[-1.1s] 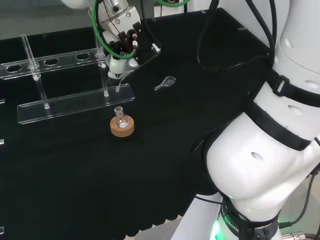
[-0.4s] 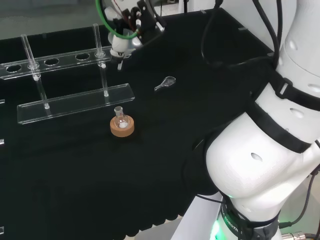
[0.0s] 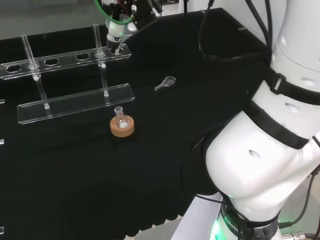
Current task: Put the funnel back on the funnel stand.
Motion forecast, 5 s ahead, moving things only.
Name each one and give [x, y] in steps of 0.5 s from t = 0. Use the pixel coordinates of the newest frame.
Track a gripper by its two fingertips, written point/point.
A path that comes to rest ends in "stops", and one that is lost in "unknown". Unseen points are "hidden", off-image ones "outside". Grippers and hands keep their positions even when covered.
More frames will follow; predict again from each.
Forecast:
translucent plastic funnel: [123, 36] [126, 26] [128, 27] [130, 30] [127, 31] [121, 32] [122, 32] [125, 33] [127, 33] [127, 34] [124, 37]
robot gripper: [113, 47]/[123, 39] [115, 36]/[126, 29] [117, 37]/[128, 29] [119, 40]/[130, 32] [116, 42]/[127, 33] [110, 42]/[121, 33] [110, 43]/[121, 33] [112, 43]/[123, 33] [114, 44]/[125, 33] [114, 46]/[125, 34] [110, 48]/[121, 37]

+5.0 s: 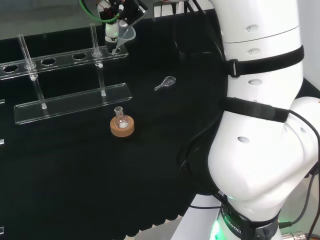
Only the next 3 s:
translucent plastic funnel: [124, 37] [122, 38] [119, 40] [117, 42] [113, 47] stops
robot gripper: [110, 48]/[121, 37] [108, 49]/[119, 37] [106, 49]/[117, 38] [104, 49]/[116, 37] [102, 46]/[118, 29] [104, 40]/[123, 22] [110, 31]/[133, 13]

